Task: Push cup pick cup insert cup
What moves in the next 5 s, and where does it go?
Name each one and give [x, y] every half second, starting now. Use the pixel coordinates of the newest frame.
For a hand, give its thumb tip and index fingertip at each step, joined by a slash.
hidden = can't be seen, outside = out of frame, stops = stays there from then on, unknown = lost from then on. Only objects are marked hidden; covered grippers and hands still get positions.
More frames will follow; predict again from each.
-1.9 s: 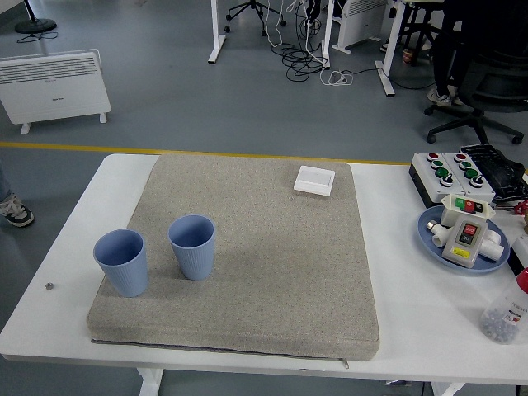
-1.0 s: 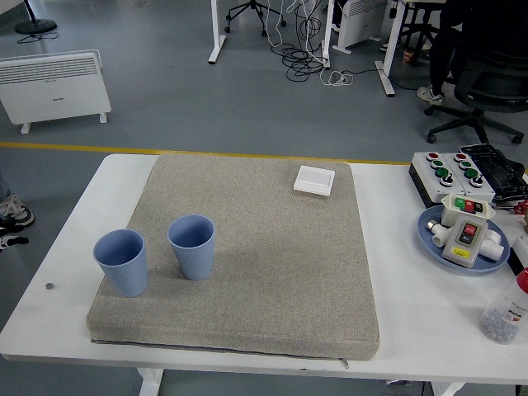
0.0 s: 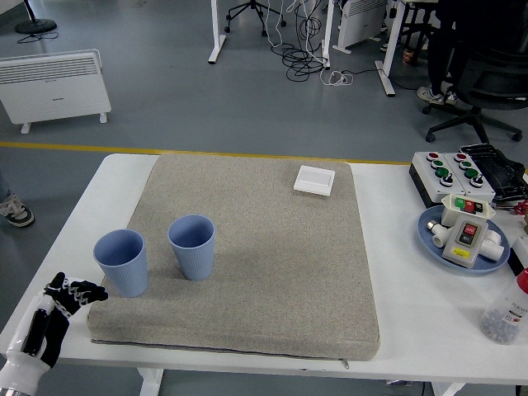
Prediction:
blue ribbed cup: [122, 262] [122, 262] [122, 262] [122, 262] [123, 258] [126, 253] [131, 246] [135, 239] [137, 234] [139, 227] [141, 220]
black and white robot hand: [61, 274]/[106, 296] [88, 268]/[124, 294] [109, 272]/[138, 299] [118, 271]/[141, 298] [118, 267]/[138, 293] [120, 260]/[139, 285] [126, 251]/[145, 276] [132, 245]/[150, 269] [140, 241]/[156, 264] [145, 233]/[160, 256] [148, 225]/[163, 247]

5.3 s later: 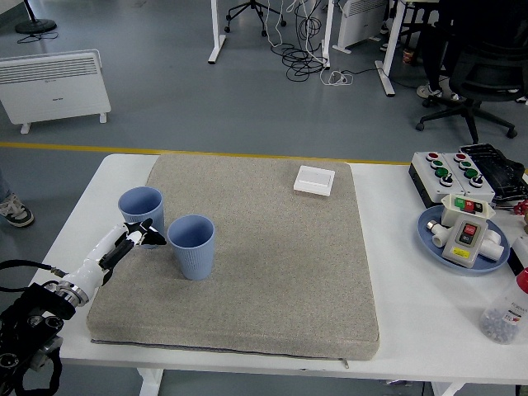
blue ribbed cup: [192, 246] [192, 246] [192, 246] [192, 246] [192, 246] [192, 246] [192, 246] [191, 247] [177, 204] [158, 165] [141, 160]
black and white robot hand: [150, 220]/[165, 243] [145, 217]/[160, 239] [115, 192]/[135, 212] [140, 202]/[157, 191] [209, 247]/[217, 184] [201, 262]/[217, 201] [195, 267]/[218, 214] [193, 261]/[217, 223] [181, 218]/[201, 175] [164, 179]/[180, 133] [149, 172]/[162, 130]

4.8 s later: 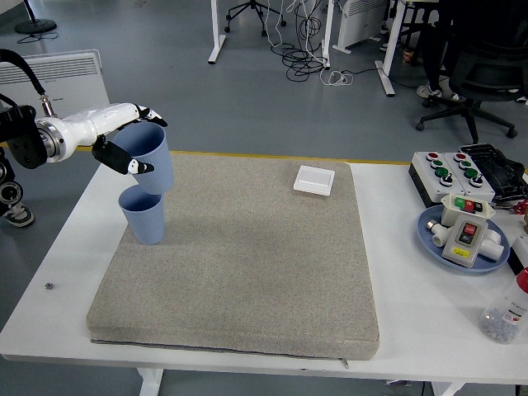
blue ribbed cup: [145, 156] [134, 166] [133, 172] [131, 176] [132, 178] [139, 200] [141, 205] stops
black and white robot hand: [153, 168]/[166, 125] [143, 177]/[155, 136] [140, 182]/[153, 143] [139, 186]/[151, 147] [140, 188]/[151, 150] [152, 187]/[154, 142] [157, 172]/[154, 121] [163, 126]/[152, 75] outside outside outside

